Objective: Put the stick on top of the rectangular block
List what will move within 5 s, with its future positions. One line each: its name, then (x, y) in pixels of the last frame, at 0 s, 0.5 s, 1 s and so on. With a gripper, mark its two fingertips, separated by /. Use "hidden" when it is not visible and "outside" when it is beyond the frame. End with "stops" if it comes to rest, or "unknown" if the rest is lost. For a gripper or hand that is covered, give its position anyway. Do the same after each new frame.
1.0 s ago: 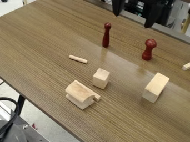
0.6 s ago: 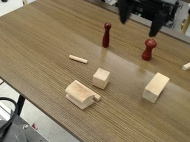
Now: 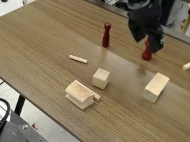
square wooden stick: (189, 65) (189, 65) (189, 65) (189, 63) (189, 60) (185, 60) (180, 53) (173, 54) (167, 64) (162, 74) (157, 85)
black robot gripper: (137, 42)/(154, 53) (157, 46)/(171, 58) (172, 47)/(186, 60) (177, 52)/(188, 61) (183, 57)/(189, 62) (179, 59)/(184, 63) (175, 52)/(179, 57) (167, 53)/(172, 58) (161, 63)/(167, 68) (156, 75)/(164, 80) (152, 86)/(160, 91)

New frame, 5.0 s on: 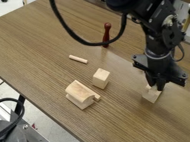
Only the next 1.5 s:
square wooden stick: (157, 85) (153, 85) stops
black robot gripper: (152, 86)/(160, 91) (147, 86)/(155, 90) (147, 86)/(155, 90) (144, 87)/(159, 94)

